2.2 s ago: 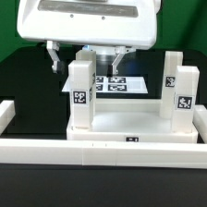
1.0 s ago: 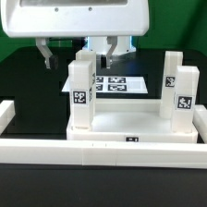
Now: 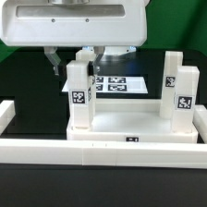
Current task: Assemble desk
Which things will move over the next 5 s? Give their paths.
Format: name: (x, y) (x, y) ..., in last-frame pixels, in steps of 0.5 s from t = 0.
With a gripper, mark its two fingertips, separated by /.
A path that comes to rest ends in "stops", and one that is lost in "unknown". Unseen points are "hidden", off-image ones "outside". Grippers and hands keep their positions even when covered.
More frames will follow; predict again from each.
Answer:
white desk leg: (80, 95) (78, 95) (79, 95) (83, 96) (84, 96) (84, 96) (84, 96) (84, 96) (84, 96) (78, 95) (78, 95)
gripper: (60, 74)/(92, 74) (67, 74)/(86, 74) (68, 73)/(82, 76) (75, 72)/(82, 78) (74, 71)/(84, 79) (61, 70)/(97, 78) (56, 73)/(98, 75) (55, 77)/(99, 75) (61, 80)/(95, 77) (68, 79)/(87, 78) (68, 78)/(87, 79)

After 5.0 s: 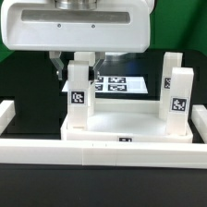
white desk leg: (78, 95) (80, 95) (83, 96) (84, 98) stops
white desk top with attached legs: (127, 122) (132, 124) (134, 124) stops
gripper: (68, 78)/(87, 79) (71, 77)/(88, 80) (75, 76)/(86, 81) (76, 78)/(81, 84) (76, 77)/(82, 87) (71, 77)/(90, 88) (64, 79)/(96, 86) (61, 81)/(101, 85) (58, 83)/(100, 83) (61, 84)/(97, 83) (69, 83)/(88, 83)

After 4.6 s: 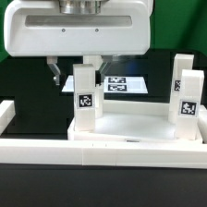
white desk leg: (85, 98) (83, 99) (81, 99) stops
white desk top with attached legs: (135, 125) (133, 124) (132, 124) stops
gripper: (65, 83)/(93, 83) (69, 83)/(89, 83) (70, 82)/(88, 85) (72, 83)/(85, 87) (75, 83)/(79, 88) (78, 83)/(77, 88) (75, 80)/(82, 92) (66, 81)/(90, 90) (64, 83)/(101, 88) (60, 85)/(102, 86) (63, 86)/(96, 85)

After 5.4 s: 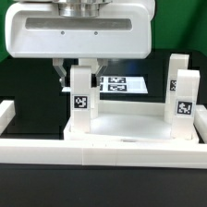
gripper: (71, 86)/(90, 86) (71, 85)/(87, 87) (73, 84)/(83, 88) (73, 83)/(83, 89) (63, 83)/(93, 91) (61, 85)/(99, 90) (62, 87)/(105, 87) (59, 88)/(101, 84) (64, 88)/(96, 85) (71, 87)/(90, 86) (68, 86)/(86, 87)

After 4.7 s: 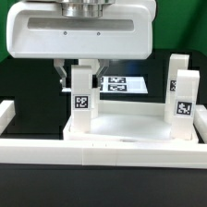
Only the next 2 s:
white desk leg: (81, 99) (79, 98) (81, 95) (82, 95) (89, 100)
white desk top with attached legs: (131, 125) (131, 125) (135, 121) (135, 122) (138, 124)
gripper: (70, 86)/(90, 86) (69, 85)/(87, 87) (72, 82)/(88, 85) (71, 72)/(105, 78) (83, 62)/(119, 67)

